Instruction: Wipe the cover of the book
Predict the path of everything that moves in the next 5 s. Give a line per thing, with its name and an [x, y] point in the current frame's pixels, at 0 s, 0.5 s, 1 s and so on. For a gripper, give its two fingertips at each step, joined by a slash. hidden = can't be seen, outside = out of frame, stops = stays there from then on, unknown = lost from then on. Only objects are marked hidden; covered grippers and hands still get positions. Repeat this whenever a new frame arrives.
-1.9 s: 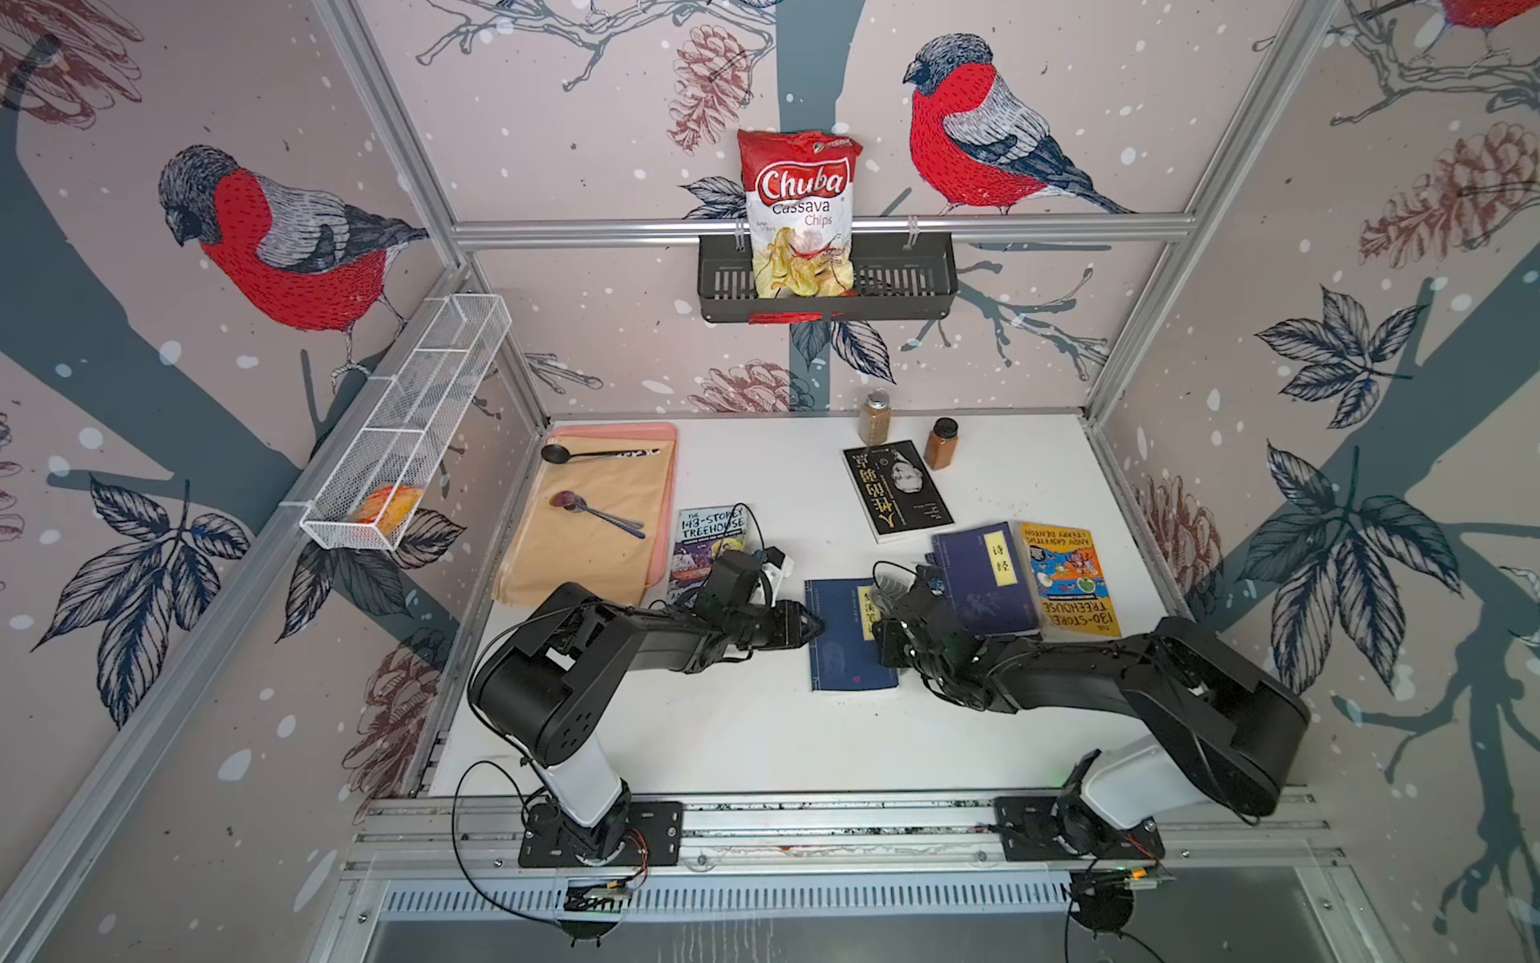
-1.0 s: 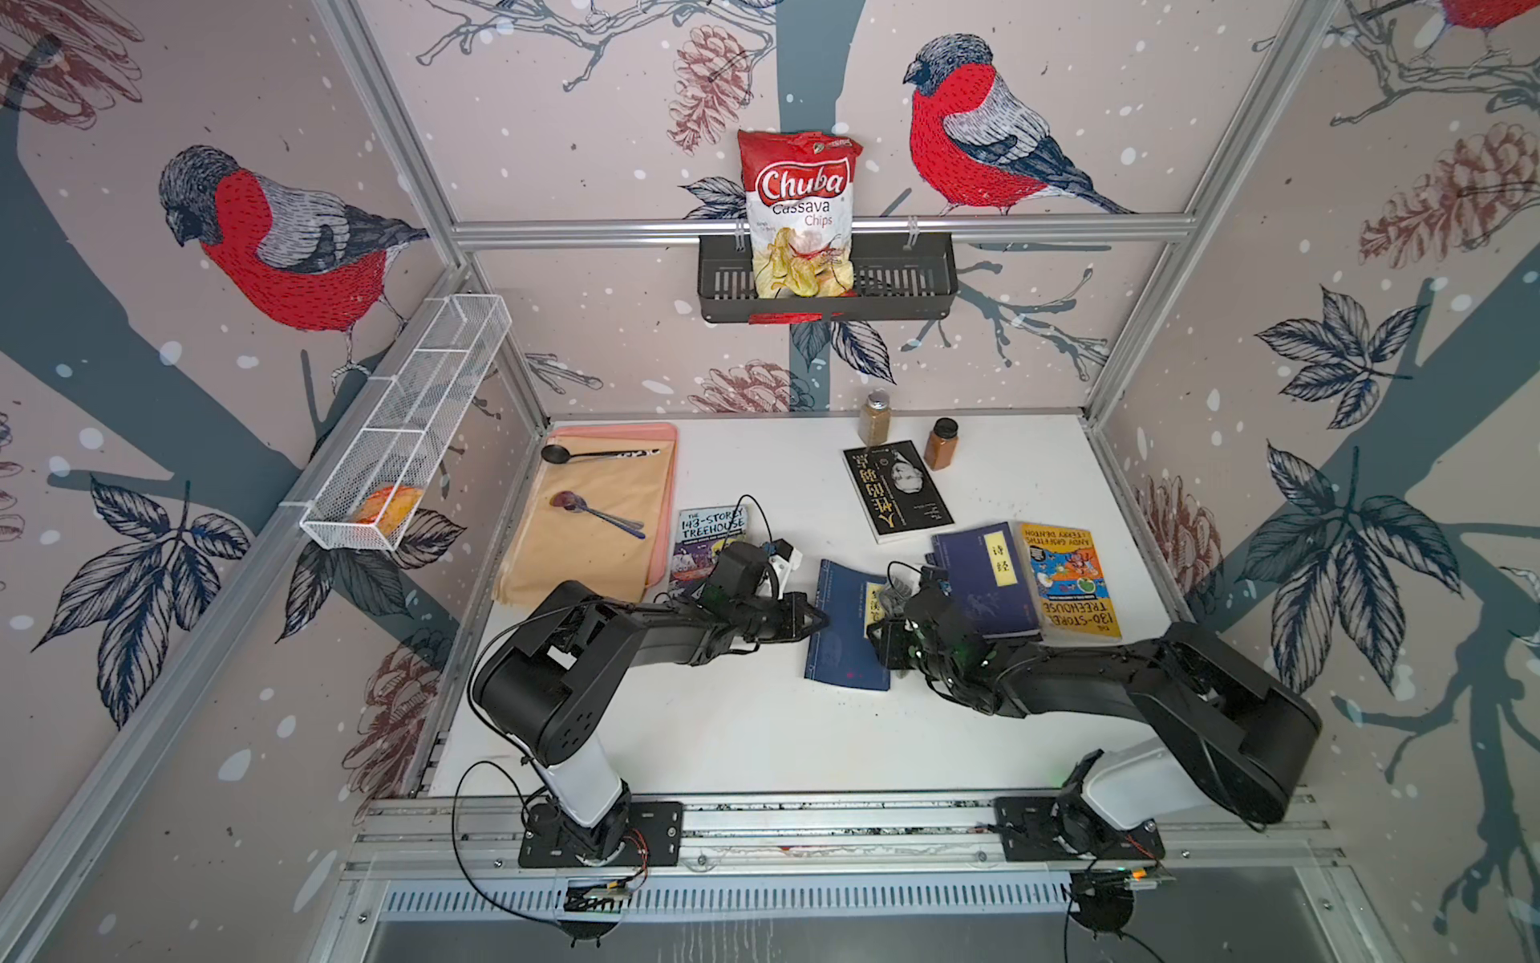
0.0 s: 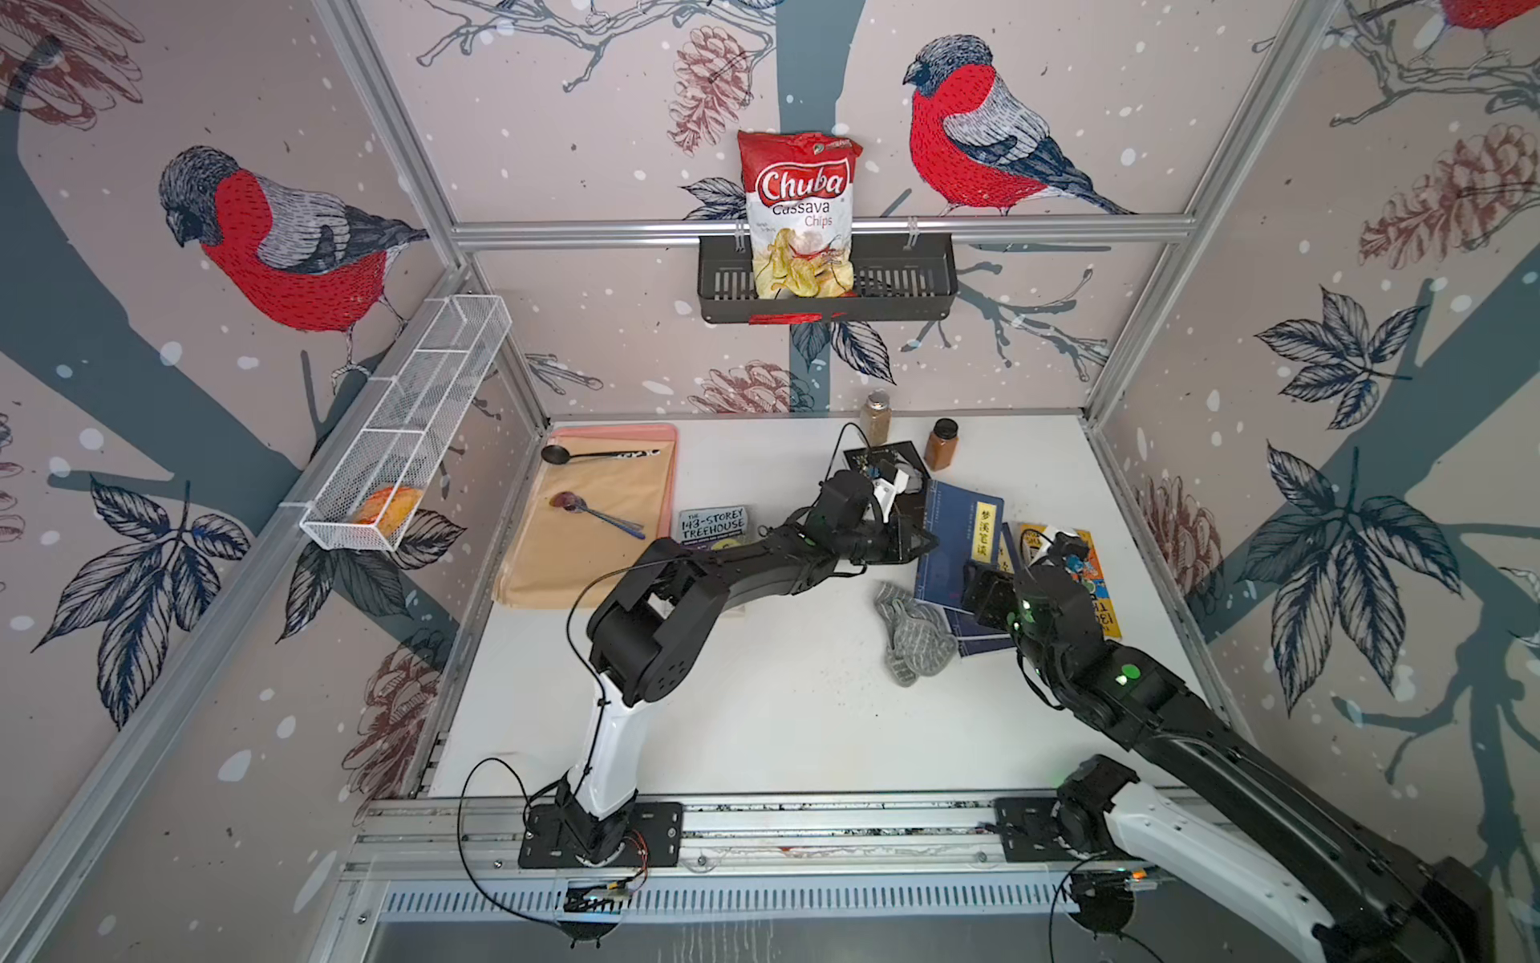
blue book with yellow label: [960, 547] [970, 573] [978, 582] stops
black book with portrait: [898, 486] [898, 486] [898, 486] [898, 486] [898, 486] [898, 486] [883, 497] [847, 522] [835, 556] [829, 592] [827, 614]
grey cloth: [910, 636] [910, 636] [910, 636] [910, 636] [910, 636] [910, 636] [910, 636] [910, 636] [912, 650] [915, 668] [917, 679]
robot's left gripper: [934, 538]/[936, 538] [953, 561]/[958, 560] [943, 578]/[962, 578] [924, 586]/[950, 590] [853, 544]/[883, 545] [837, 532]/[869, 532] [822, 529]/[854, 528] [796, 531]/[827, 527] [783, 524]/[813, 519] [861, 548]/[886, 547] [854, 520]/[883, 519]
robot's right gripper: [967, 561]/[1013, 573] [969, 563]/[1015, 575] [970, 545]/[1016, 559] [981, 535]/[1026, 551] [942, 488]/[980, 495] [913, 477]/[945, 482] [883, 487]/[915, 486] [845, 509]/[873, 503] [825, 594]/[853, 584] [819, 627]/[849, 612] [843, 612]/[875, 598]

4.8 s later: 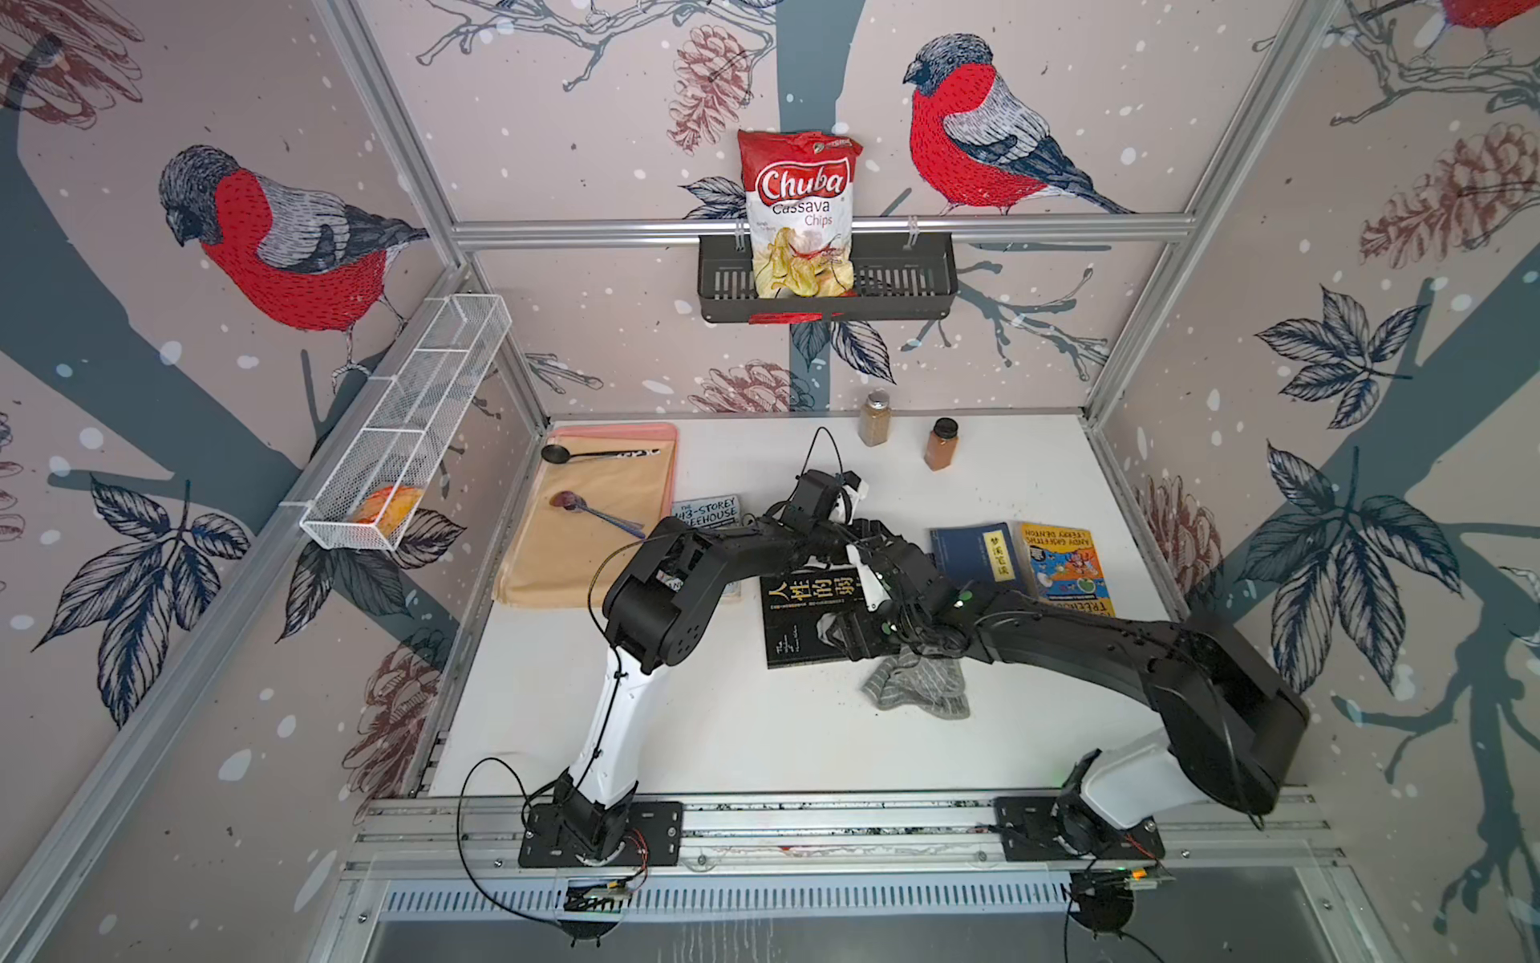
grey cloth: [917, 679] [917, 679] [917, 679] [917, 681] [922, 702] [923, 710] [920, 710] [921, 697] [911, 636] [890, 599] [864, 619]
robot's left gripper: [875, 545]/[901, 543] [809, 535]/[841, 535] [768, 598]/[804, 597] [768, 600]/[805, 602] [821, 542]/[854, 547] [818, 532]/[850, 536] [786, 541]/[821, 545] [778, 574]/[812, 575] [793, 572]/[826, 575] [788, 576]/[822, 578] [797, 566]/[829, 568]
robot's right gripper: [828, 633]/[859, 617] [865, 593]/[899, 587] [865, 621]/[899, 615] [858, 635]/[887, 626] [834, 684]/[860, 669] [824, 660]/[856, 639] [887, 679]/[931, 670] [908, 698]/[929, 694] [911, 618]/[914, 618] [888, 574]/[891, 573] [869, 616]/[871, 616]

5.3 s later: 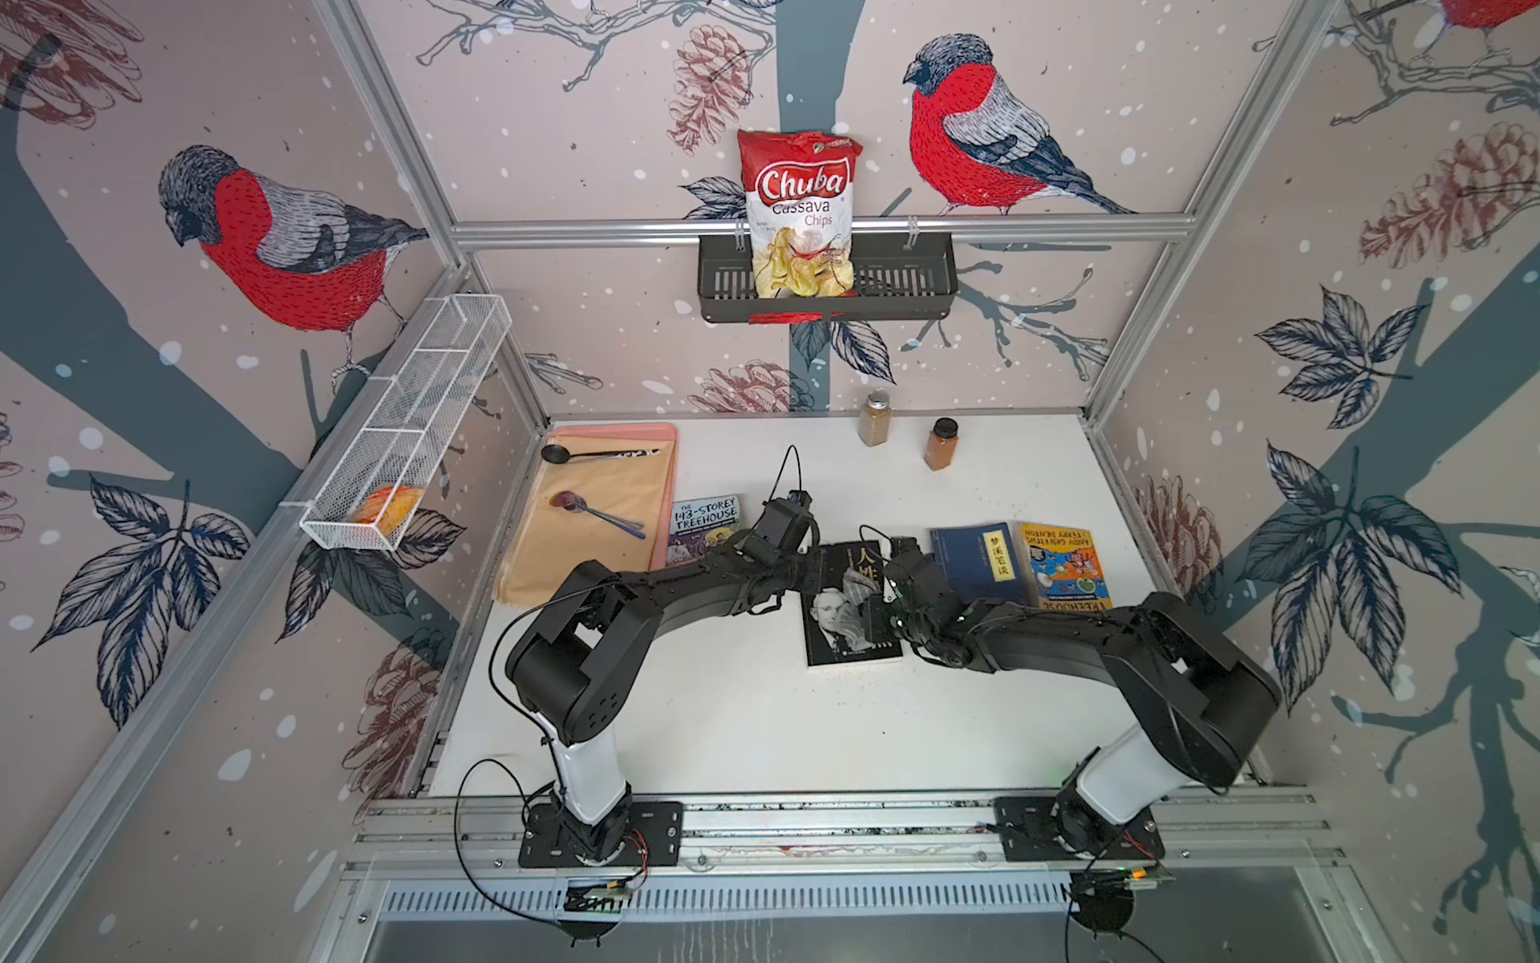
grey cloth: [845, 609] [845, 602] [840, 616] [840, 563] [841, 592] [842, 620] [836, 571] [823, 601] [817, 616] [828, 613] [841, 603]
robot's right gripper: [861, 612]/[864, 612] [860, 601]/[862, 601] [851, 617]/[853, 617] [842, 566]/[844, 566] [843, 606]/[846, 606] [850, 617]/[853, 617] [837, 569]/[839, 569] [833, 627]/[835, 627] [828, 636]/[830, 636] [822, 592]/[825, 592] [842, 627]/[844, 627]

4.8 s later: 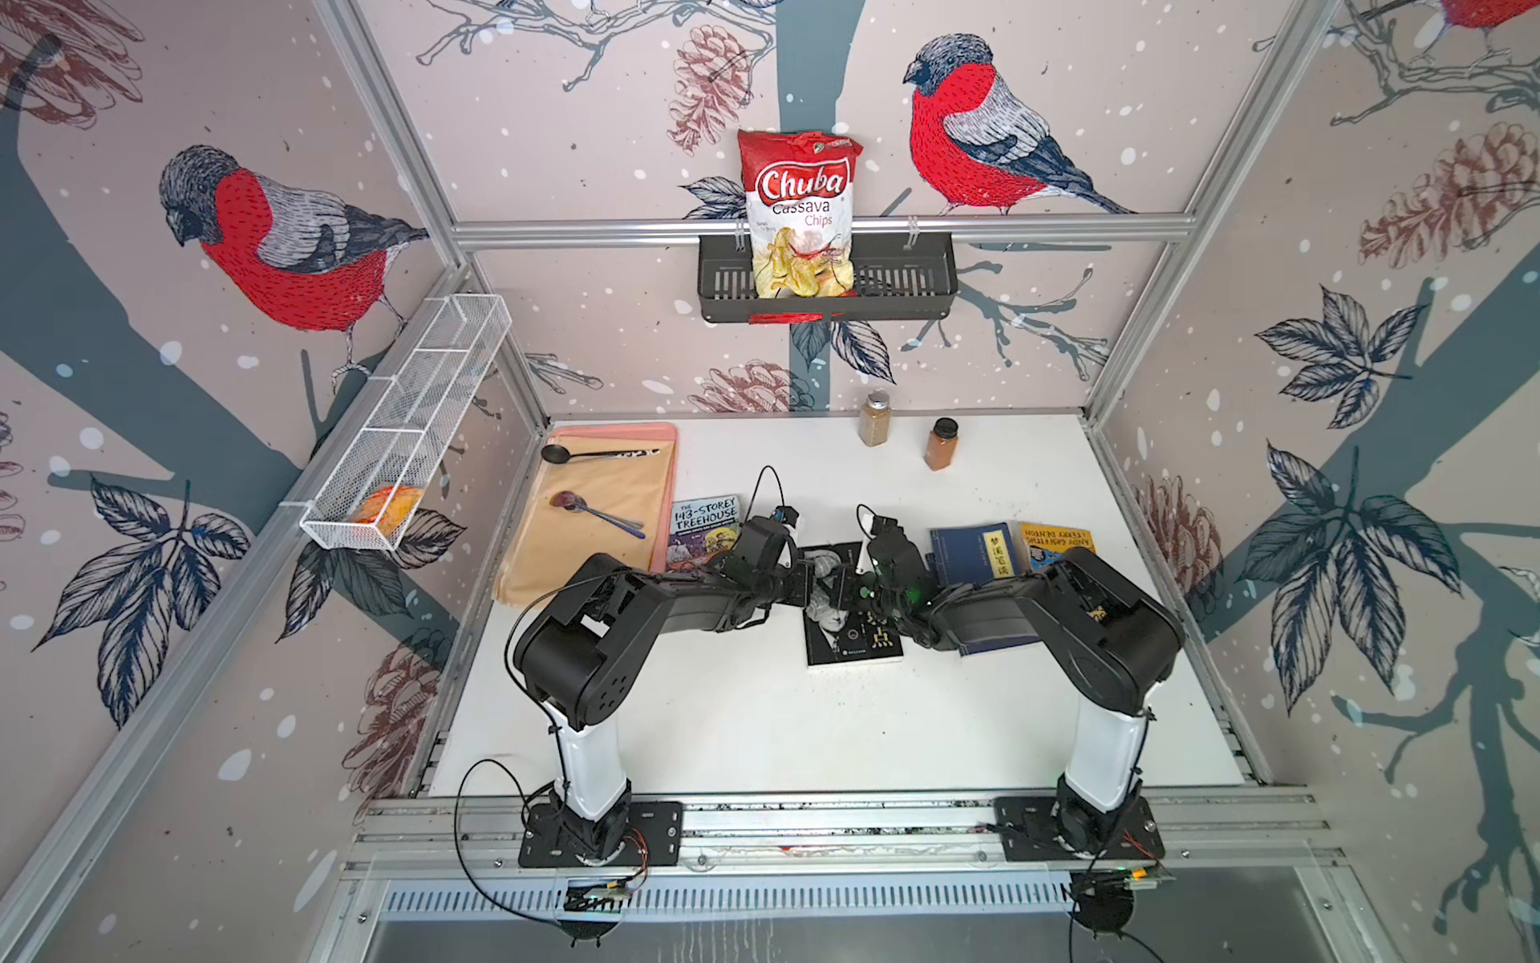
black book with portrait: [849, 602] [849, 602] [849, 602] [849, 602] [849, 602] [843, 589] [838, 576] [856, 577] [868, 578] [847, 551] [845, 549]
grey cloth: [828, 590] [857, 617] [864, 575] [871, 621] [835, 566] [822, 576] [812, 583] [827, 581] [852, 581] [833, 552] [868, 535]
robot's right gripper: [820, 584]/[823, 584] [861, 628]/[863, 629] [867, 576]/[869, 577] [875, 625]/[878, 625] [833, 567]/[835, 567] [827, 627]/[830, 626] [806, 580]/[808, 581] [819, 578]/[821, 578] [854, 576]/[857, 576] [830, 544]/[833, 545] [864, 527]/[872, 527]

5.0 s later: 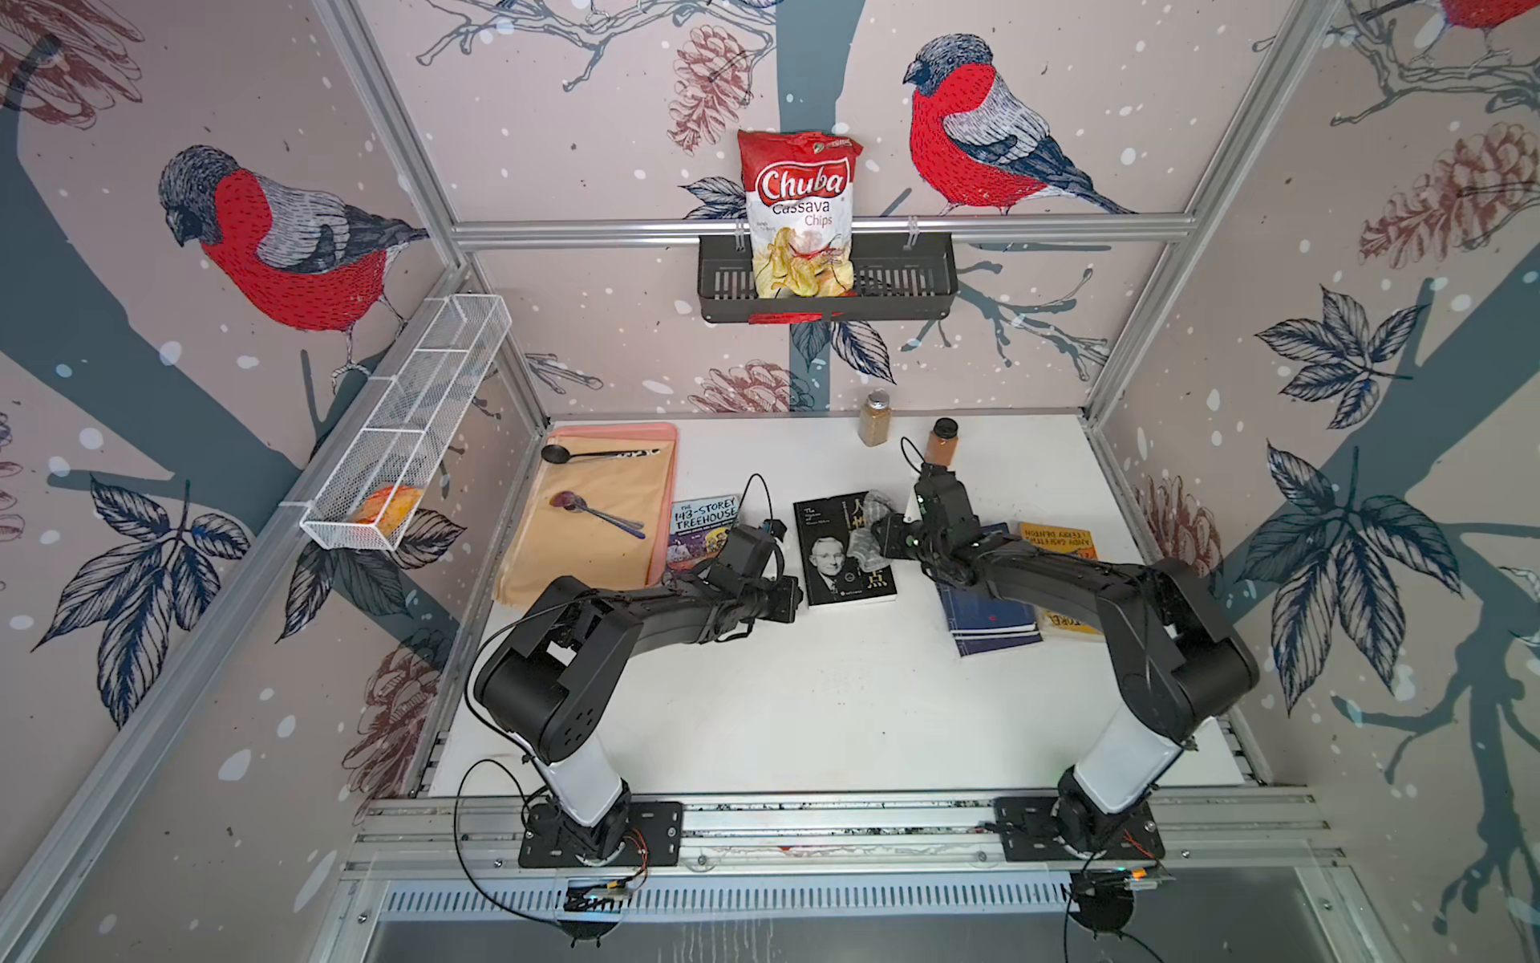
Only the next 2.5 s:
grey cloth: [871, 534] [903, 552] stops
robot's left gripper: [797, 593]/[801, 594] [773, 586]/[801, 590] [698, 552]/[733, 550] [602, 550]/[646, 544] [591, 557]/[649, 550] [586, 543]/[643, 533]
robot's right gripper: [871, 526]/[878, 526] [898, 549]/[922, 552] [950, 494]/[1002, 508] [1093, 527]/[1145, 565] [1071, 527]/[1123, 558] [1047, 537]/[1104, 560]

